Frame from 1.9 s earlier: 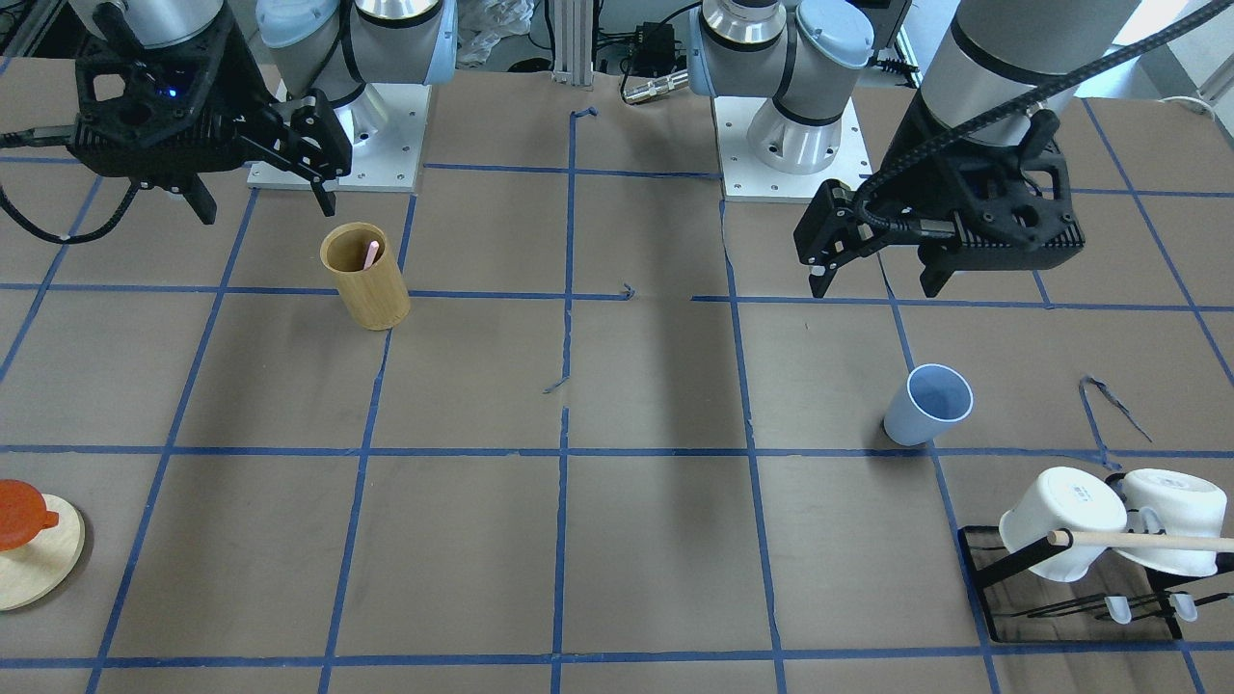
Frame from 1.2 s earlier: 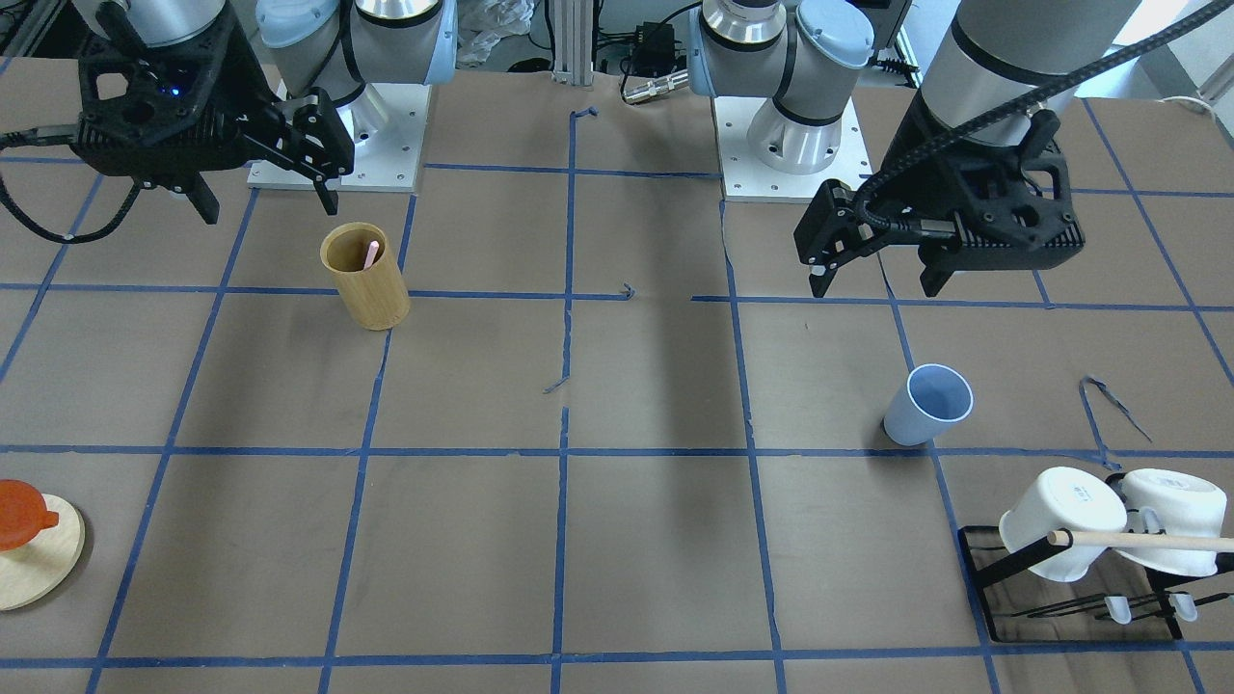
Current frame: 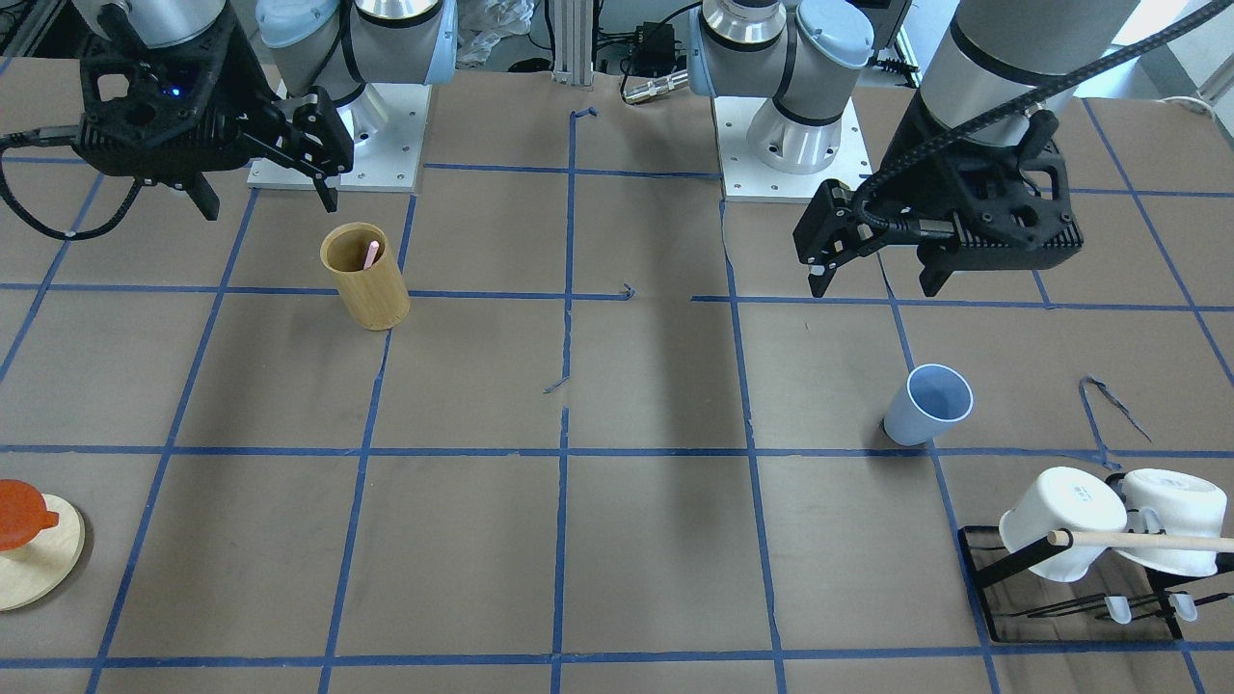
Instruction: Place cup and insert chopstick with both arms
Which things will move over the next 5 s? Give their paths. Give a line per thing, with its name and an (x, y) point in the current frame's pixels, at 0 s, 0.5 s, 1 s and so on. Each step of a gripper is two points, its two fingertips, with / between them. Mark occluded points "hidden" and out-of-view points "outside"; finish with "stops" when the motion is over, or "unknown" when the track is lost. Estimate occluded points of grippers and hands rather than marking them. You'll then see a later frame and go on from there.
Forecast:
light blue cup: (927, 405) (927, 405) (927, 405) (927, 405) (927, 405) (927, 405) (920, 412) (832, 417) (715, 421) (597, 425) (557, 433)
robot's left gripper: (918, 288)/(818, 290) (913, 291)/(815, 292) (919, 301)/(823, 300) (930, 367)/(851, 366) (934, 396)/(865, 396) (926, 391)/(875, 392) (895, 402)/(891, 402) (779, 414)/(775, 415) (597, 402)/(594, 404) (548, 415)/(545, 417) (545, 431)/(525, 441)
robot's right gripper: (326, 202)/(218, 209) (326, 202)/(218, 208) (326, 202)/(218, 208) (326, 202)/(218, 209) (340, 210)/(238, 217) (354, 202)/(261, 209) (357, 217)/(267, 222) (365, 243)/(277, 250) (378, 266)/(296, 273) (386, 267)/(304, 275) (401, 260)/(324, 268)

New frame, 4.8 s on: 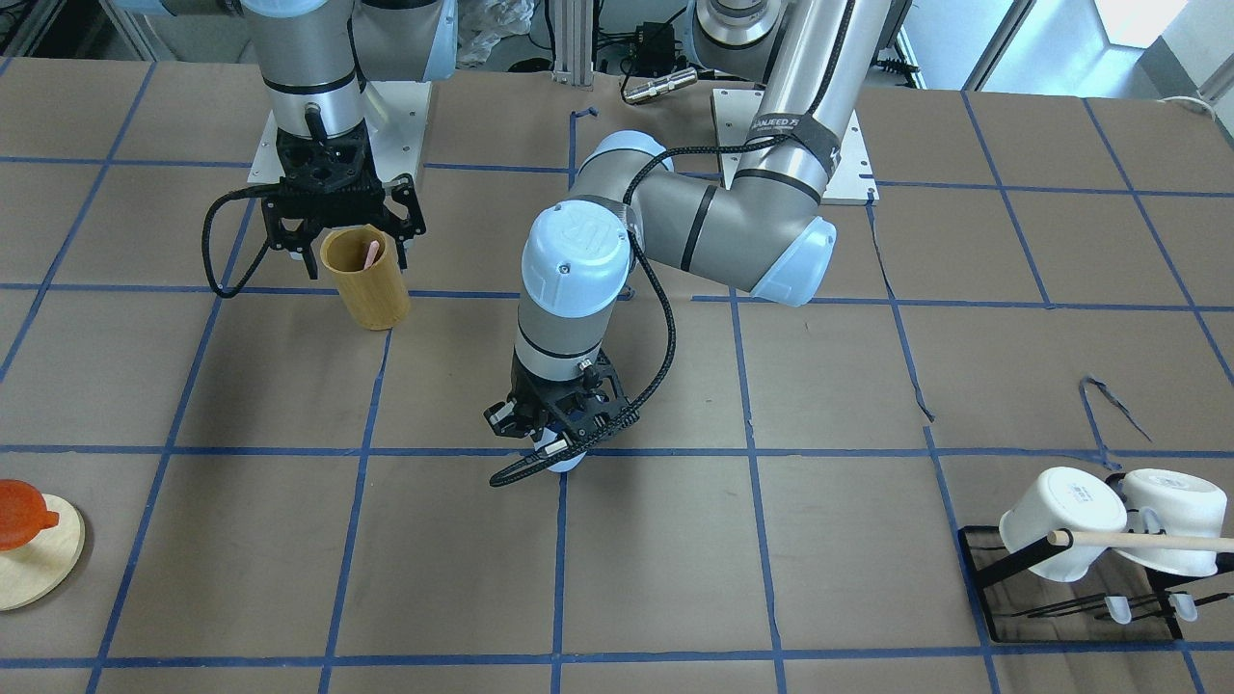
pink chopstick: (370, 272) (370, 272) (370, 272) (370, 272) (370, 272) (370, 270) (368, 262) (358, 241) (365, 252) (380, 281) (402, 310)
robot's left gripper: (540, 431)/(536, 433) (555, 425)/(515, 443) (630, 408)/(550, 431) (810, 350)/(716, 346) (856, 290)/(767, 283) (886, 271)/(796, 266) (923, 247)/(830, 244) (924, 243)/(831, 240) (924, 244)/(831, 241) (923, 244)/(831, 241) (928, 255)/(835, 252)
robot's right gripper: (398, 264)/(317, 273) (396, 258)/(333, 265) (387, 252)/(339, 257) (386, 251)/(346, 256) (383, 254)/(350, 258) (375, 256)/(361, 258) (367, 253)/(359, 254) (350, 229)/(341, 230) (328, 206)/(318, 207) (316, 208)/(305, 209) (416, 296)/(405, 298)

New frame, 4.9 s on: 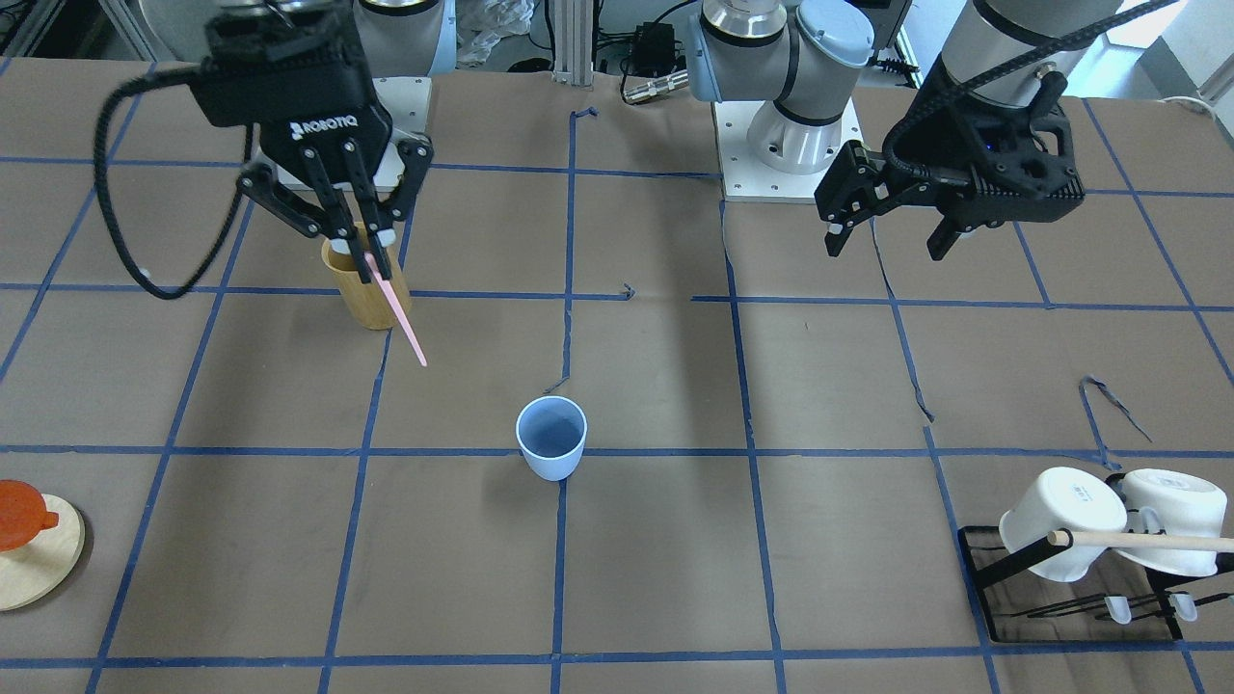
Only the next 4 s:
pink chopstick: (393, 305) (441, 337) (488, 369) (536, 401) (547, 417) (558, 433) (569, 449) stops
robot's right gripper: (387, 278)/(376, 280) (497, 341)/(486, 344) (523, 366)/(513, 369) (534, 374)/(525, 377) (579, 358)/(545, 371) (577, 323)/(479, 352) (480, 264)/(385, 277) (383, 217)/(288, 213) (347, 210)/(253, 200)

